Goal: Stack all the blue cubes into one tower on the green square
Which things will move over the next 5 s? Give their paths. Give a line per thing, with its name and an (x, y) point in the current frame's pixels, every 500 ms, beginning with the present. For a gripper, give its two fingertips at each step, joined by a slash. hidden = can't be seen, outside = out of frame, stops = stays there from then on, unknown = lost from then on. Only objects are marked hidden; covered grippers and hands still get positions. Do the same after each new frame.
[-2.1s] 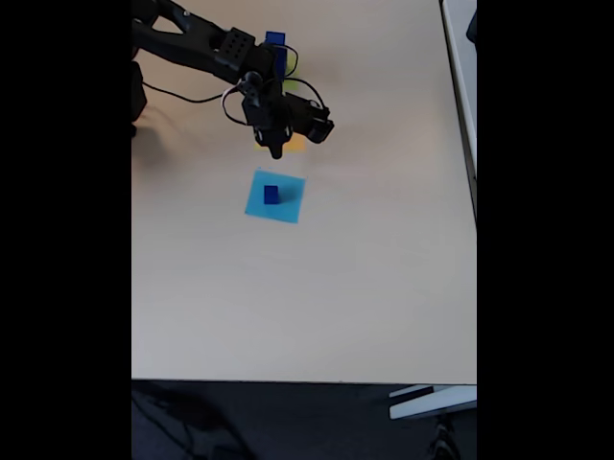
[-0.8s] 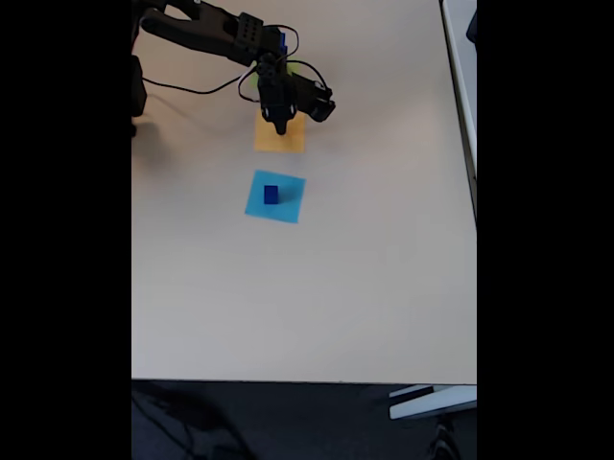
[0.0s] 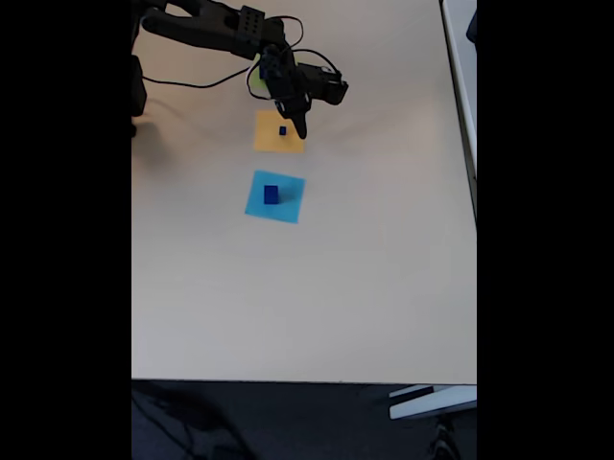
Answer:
small blue cube: (272, 195) (272, 195) (272, 195) (272, 195) (272, 195) (272, 195) (271, 194) (271, 193) (271, 192) (272, 188) (276, 176)
gripper: (301, 122)/(306, 134) (309, 129)/(314, 143) (285, 164)/(289, 181) (282, 175)/(285, 190) (277, 178)/(279, 194) (276, 182)/(278, 196) (275, 182)/(278, 199) (275, 181)/(278, 199) (271, 181)/(274, 197) (270, 182)/(271, 190) (275, 171)/(277, 178)

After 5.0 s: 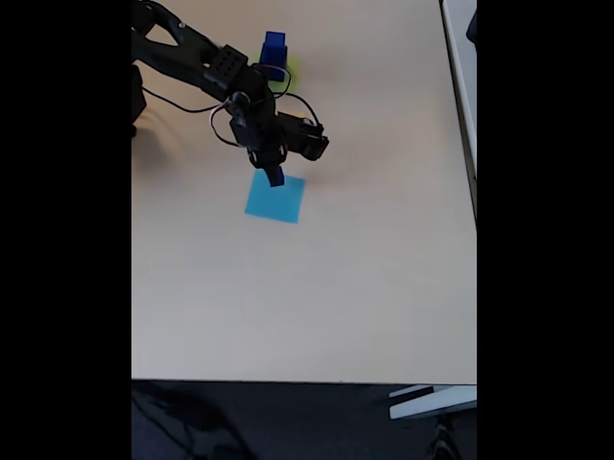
small blue cube: (276, 176) (280, 87) (279, 68) (279, 50) (278, 31) stops
gripper: (275, 171)/(277, 178) (280, 83)/(280, 90) (274, 48)/(273, 55) (280, 37)/(280, 44) (280, 29)/(280, 36) stops

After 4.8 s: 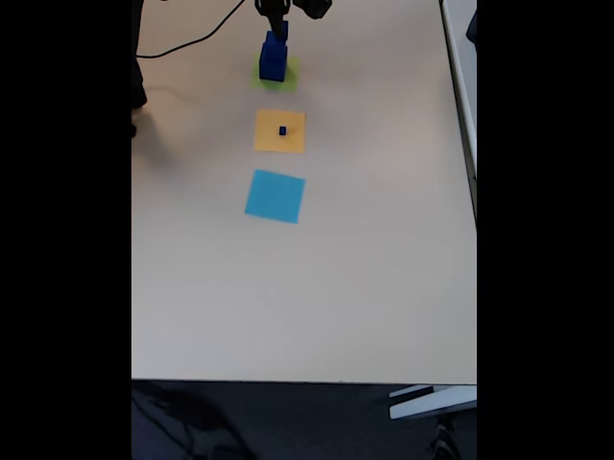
gripper: (283, 28)/(283, 35) (280, 29)/(280, 35) (277, 31)/(277, 37) (278, 31)/(278, 37) (280, 31)/(280, 37) (279, 31)/(279, 37) (279, 32)/(278, 38) (279, 33)/(278, 39) (279, 35)/(278, 42) (279, 35)/(277, 44) (280, 32)/(279, 47)

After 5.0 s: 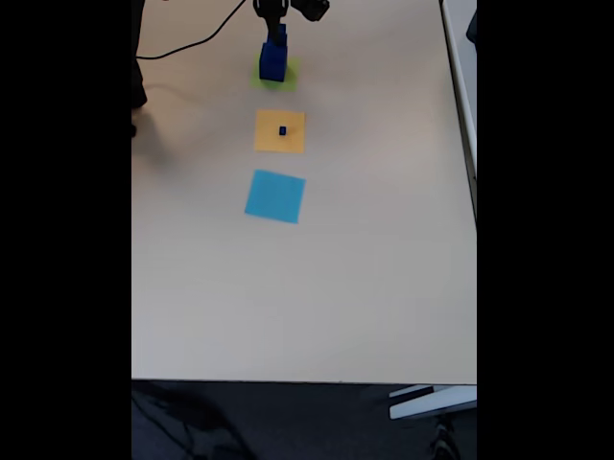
gripper: (280, 32)/(279, 47) (283, 33)/(282, 47) (288, 29)/(287, 44) (292, 32)/(293, 46) (296, 34)/(297, 44) (301, 35)/(302, 41) (310, 43)/(310, 43) (312, 44)/(312, 44) (307, 38)/(307, 38) (304, 37)/(304, 37) (301, 34)/(301, 34)

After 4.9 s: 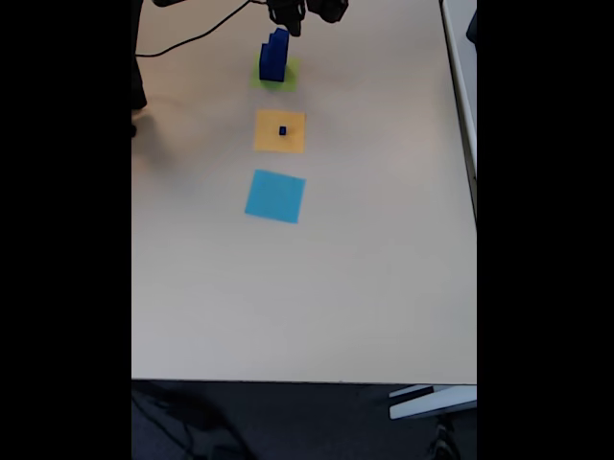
gripper: (301, 34)/(301, 34) (299, 33)/(299, 33) (298, 33)/(298, 33) (296, 31)/(296, 31) (295, 30)/(295, 30) (295, 33)/(295, 33) (300, 41)/(300, 41) (301, 59)/(301, 59) (308, 65)/(308, 65) (305, 60)/(305, 60) (304, 55)/(304, 55)

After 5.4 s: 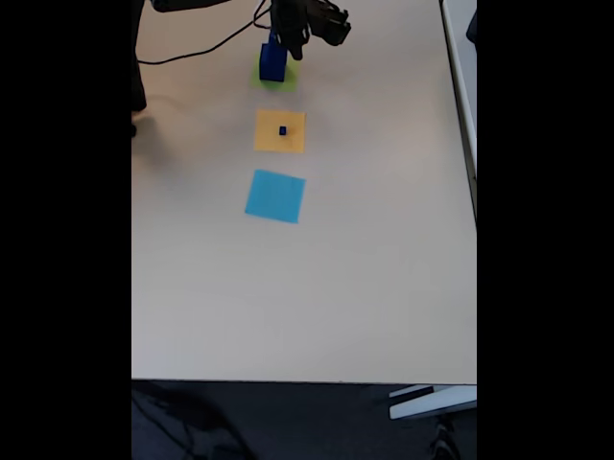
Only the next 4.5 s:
gripper: (303, 57)/(303, 57) (298, 55)/(298, 55) (294, 50)/(294, 50) (293, 51)/(293, 51) (292, 51)/(292, 51) (293, 48)/(293, 48) (292, 46)/(292, 46) (292, 45)/(292, 45) (293, 46)/(293, 46) (296, 49)/(296, 49)

